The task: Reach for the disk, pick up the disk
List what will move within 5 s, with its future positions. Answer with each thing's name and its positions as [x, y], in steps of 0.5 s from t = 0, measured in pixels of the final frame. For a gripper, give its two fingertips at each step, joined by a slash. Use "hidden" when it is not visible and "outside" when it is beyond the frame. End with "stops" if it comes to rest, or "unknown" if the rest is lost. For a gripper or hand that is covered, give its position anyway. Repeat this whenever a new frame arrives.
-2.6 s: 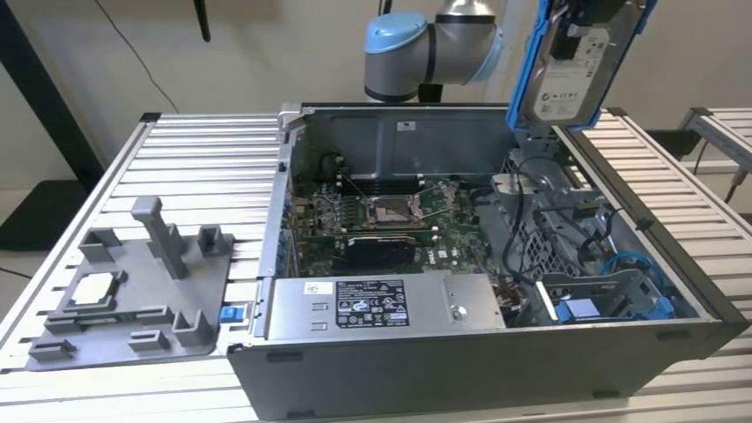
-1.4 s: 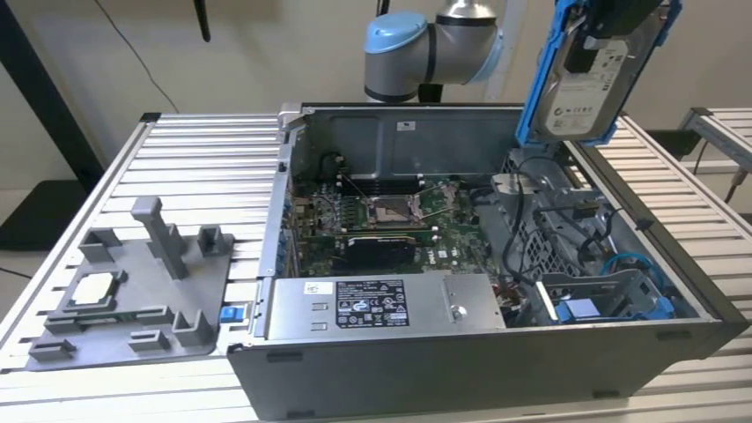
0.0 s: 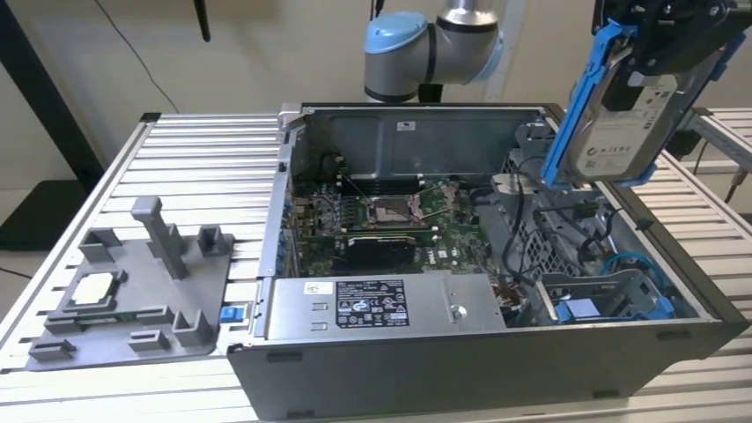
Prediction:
hard disk in blue caddy: [635, 108] [645, 119] [655, 129] [664, 139] [676, 155] [681, 162] [682, 164] [684, 165] stops
gripper: [607, 101]/[607, 101] [617, 112]/[617, 112] [626, 122]/[626, 122] [635, 134]/[635, 134] [646, 146]/[646, 146] [655, 158]/[655, 158] [655, 158]/[655, 158] [656, 160]/[656, 160] [657, 161]/[657, 161] stops

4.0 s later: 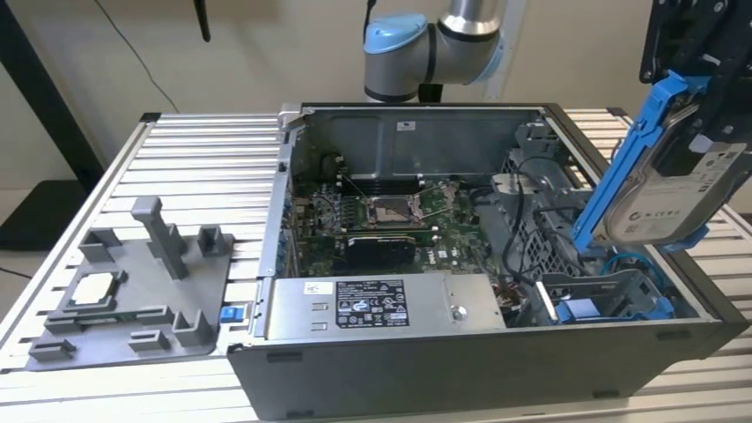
hard disk in blue caddy: [685, 167] [686, 168] [687, 170] [688, 171] [688, 174] [682, 182] [675, 190] [667, 199] [662, 205] [659, 209] [658, 210]
gripper: [657, 161]/[657, 161] [659, 163]/[659, 163] [660, 165]/[660, 165] [660, 166]/[660, 166] [660, 169]/[660, 169] [659, 176]/[659, 176] [650, 183]/[650, 183] [643, 191]/[643, 191] [637, 198]/[637, 198] stops

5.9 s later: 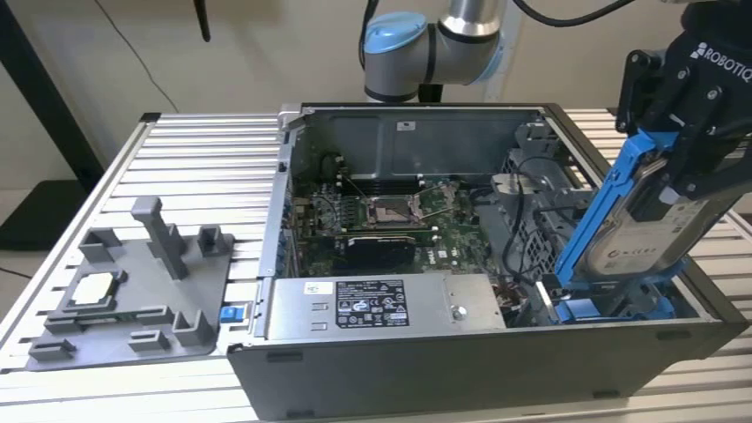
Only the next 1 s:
hard disk in blue caddy: [656, 213] [651, 220] [646, 228]
gripper: [633, 204]/[633, 204] [629, 212]/[629, 212] [623, 220]/[623, 220]

